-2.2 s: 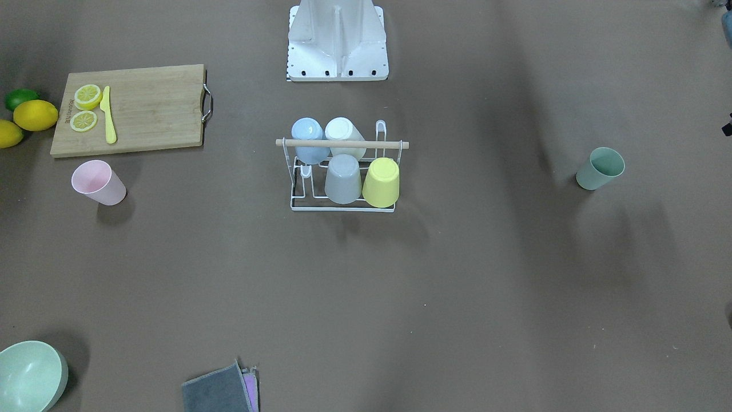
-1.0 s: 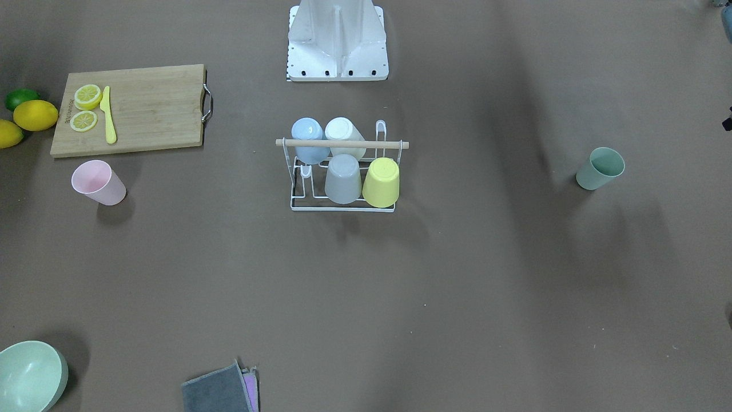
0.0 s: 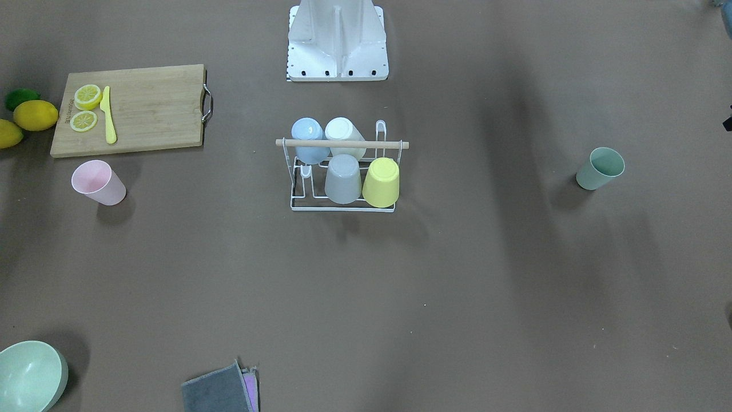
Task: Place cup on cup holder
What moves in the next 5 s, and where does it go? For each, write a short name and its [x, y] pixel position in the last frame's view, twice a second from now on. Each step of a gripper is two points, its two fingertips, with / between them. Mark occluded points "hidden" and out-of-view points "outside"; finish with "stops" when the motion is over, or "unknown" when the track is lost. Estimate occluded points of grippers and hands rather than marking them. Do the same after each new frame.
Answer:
robot's left gripper: outside/[727, 127] outside/[729, 145] outside/[711, 189] outside/[686, 223] [699, 237]/[645, 238] [682, 238]/[630, 240] [664, 228]/[615, 230] [633, 217]/[588, 219] [620, 210]/[577, 210] [620, 201]/[577, 197] [622, 190]/[579, 185]
robot's right gripper: outside outside [13, 210]/outside [48, 222]/[3, 218] [86, 215]/[41, 213] [109, 206]/[65, 206] [118, 199]/[75, 200] [118, 199]/[75, 201] [120, 203]/[77, 205] stops

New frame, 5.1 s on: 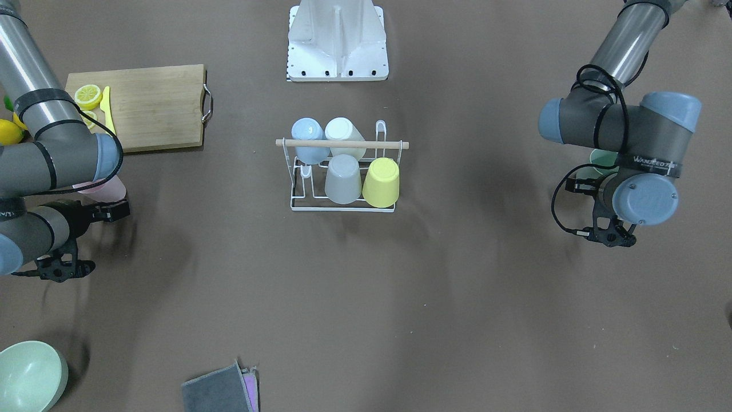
green cup: [599, 168] hidden hidden hidden hidden hidden hidden hidden hidden hidden [642, 184]
pink cup: [99, 183] [99, 183] [99, 183] [99, 183] [99, 183] [94, 184] [87, 184] [80, 183] [71, 182] [62, 180] [55, 180]
robot's left gripper: [622, 189]/[579, 184] [626, 189]/[584, 182] [619, 186]/[578, 179] [616, 183]/[575, 176] [615, 182]/[575, 174] [615, 178]/[576, 171] [612, 175]/[574, 168] [609, 166]/[580, 161] [622, 164]/[591, 159] [639, 172]/[606, 168] [663, 190]/[626, 186]
robot's right gripper: [125, 204]/[83, 206] [130, 199]/[89, 202] [129, 194]/[89, 197] [129, 191]/[90, 194] [129, 190]/[96, 192] [128, 188]/[99, 190] [123, 192]/[94, 193] [110, 195]/[81, 197] [100, 194]/[69, 198] [88, 192]/[56, 197] [94, 188]/[62, 197]

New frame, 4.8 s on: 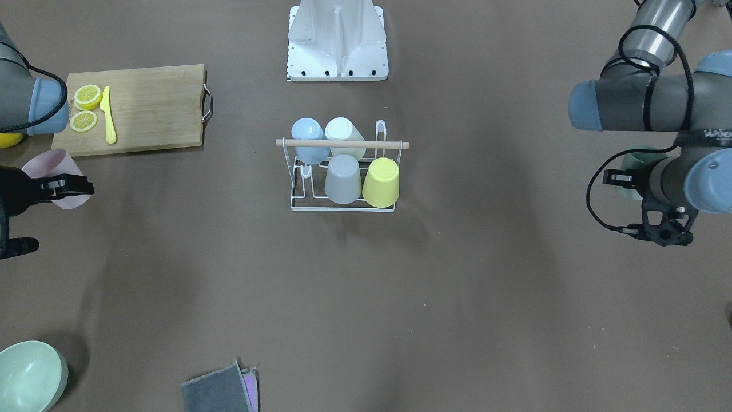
green cup: [639, 173] [646, 199] [653, 226] [645, 241] [624, 247] [602, 253] [547, 229] [484, 198] [448, 169] [416, 140] [389, 114]
pink cup: [57, 179] [52, 181] [47, 184] [41, 189] [36, 195] [30, 201] [25, 209] [20, 218] [23, 213] [27, 207] [32, 200]
robot's left gripper: [650, 182]/[614, 179] [676, 199]/[637, 197] [673, 235]/[633, 233] [658, 264]/[620, 263] [640, 286]/[602, 283] [615, 287]/[577, 279] [553, 255]/[515, 237] [486, 233]/[449, 209] [440, 200]/[406, 171] [406, 165]/[379, 134] [387, 143]/[361, 113]
robot's right gripper: [91, 189]/[59, 197] [95, 185]/[62, 197] [77, 190]/[45, 207] [74, 192]/[45, 213] [73, 193]/[45, 218] [63, 195]/[37, 223] [59, 200]/[32, 230] [53, 213]/[26, 245] [53, 214]/[27, 247] [57, 203]/[34, 237] [61, 192]/[41, 228]

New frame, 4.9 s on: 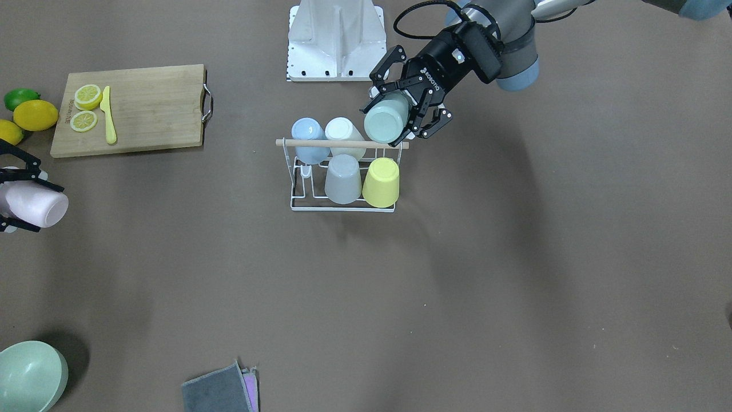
green cup: [389, 116] [393, 108] [396, 101] [393, 104] [389, 109] [386, 114] [384, 118] [385, 119] [388, 119] [389, 121] [385, 127]
pink cup: [31, 201] [39, 195] [47, 188] [59, 185] [73, 183] [81, 182] [86, 183] [88, 183] stops
robot's left gripper: [388, 147]/[362, 117] [397, 124]/[373, 91] [396, 126]/[373, 95] [391, 133]/[368, 105] [389, 135]/[366, 109] [385, 140]/[363, 114] [383, 144]/[360, 118] [388, 143]/[365, 118] stops
robot's right gripper: [61, 193]/[40, 229] [64, 188]/[44, 225] [75, 178]/[57, 215] [82, 173]/[66, 210] [96, 170]/[82, 207] [111, 172]/[99, 209] stops

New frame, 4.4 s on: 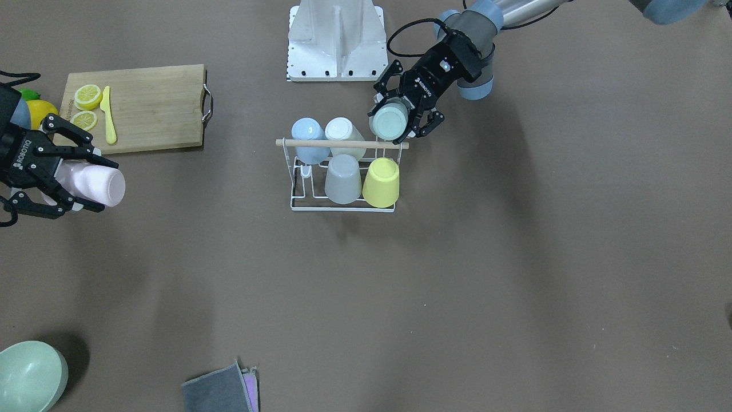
green cup: [390, 119] [386, 126] [383, 132] stops
pink cup: [90, 182] [91, 182] [92, 182] [93, 182] [94, 180] [96, 179] [106, 176] [125, 170] [145, 164] [181, 150] [217, 136]
robot's left gripper: [393, 144]/[370, 119] [392, 144]/[369, 120] [389, 144]/[365, 120] [390, 140]/[359, 105] [390, 136]/[358, 99] [400, 148]/[367, 108] [433, 179]/[394, 144] [487, 223]/[445, 194] [576, 252]/[535, 231] [635, 263]/[596, 247] [673, 264]/[636, 255]
robot's right gripper: [116, 172]/[103, 209] [116, 172]/[104, 208] [117, 171]/[105, 208] [118, 171]/[106, 208] [121, 169]/[109, 206] [120, 168]/[109, 204] [122, 166]/[111, 202] [143, 159]/[137, 195] [164, 151]/[161, 185] [199, 137]/[202, 168] [234, 121]/[241, 151]

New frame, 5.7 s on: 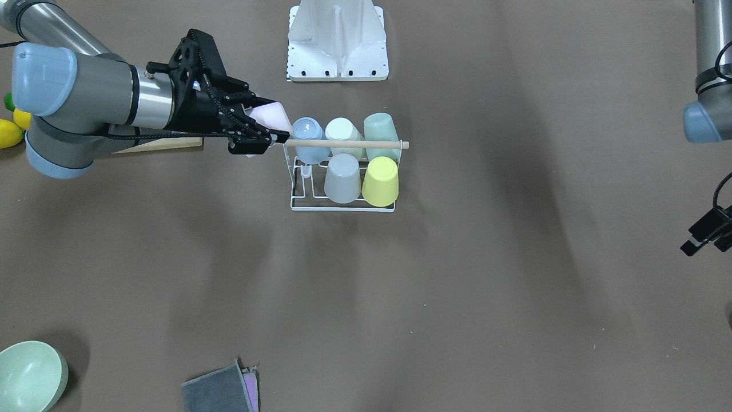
pink cup: [264, 122] [280, 127] [296, 132] [312, 137] [314, 136] [316, 134] [324, 136] [332, 138] [331, 140] stops
robot's left gripper: [717, 250]/[685, 253] outside/[708, 236] outside outside outside outside outside stops
robot's right gripper: [273, 108]/[285, 136] [286, 120]/[297, 148] [303, 132]/[314, 162] [319, 122]/[331, 150] [329, 115]/[342, 140] [325, 118]/[338, 143] [331, 121]/[343, 146] [338, 123]/[351, 148] [338, 125]/[351, 151] stops

